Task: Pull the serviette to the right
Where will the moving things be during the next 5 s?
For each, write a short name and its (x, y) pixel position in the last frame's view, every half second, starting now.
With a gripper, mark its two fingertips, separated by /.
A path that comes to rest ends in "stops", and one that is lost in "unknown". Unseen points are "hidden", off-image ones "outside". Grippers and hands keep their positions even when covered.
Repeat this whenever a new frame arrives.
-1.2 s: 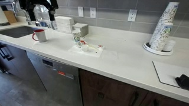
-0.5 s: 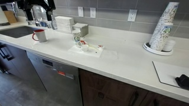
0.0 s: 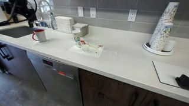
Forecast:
white serviette: (40, 42) (40, 42) (40, 42) (40, 42) (40, 42) (40, 42) (40, 42) (41, 42) (43, 42) (47, 43) (52, 44)
gripper: (32, 28)/(18, 24) (36, 37)/(26, 31) (37, 38)/(27, 32) (37, 39)/(31, 34) (39, 39)/(38, 38) (41, 40)/(41, 40) (43, 42)/(43, 41) (44, 43)/(43, 43) (47, 43)/(47, 43) (53, 43)/(53, 43) (58, 43)/(58, 43)

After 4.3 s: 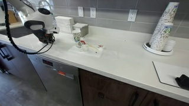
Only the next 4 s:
white serviette: (45, 42) (50, 43) (54, 44) (57, 45) stops
gripper: (50, 43)/(50, 43) (55, 43)/(55, 43) (61, 44)/(61, 44) (65, 45)/(65, 45) (65, 45)/(65, 45) (66, 42)/(66, 42) (67, 36)/(63, 33) (65, 25)/(53, 23) (64, 21)/(51, 21)

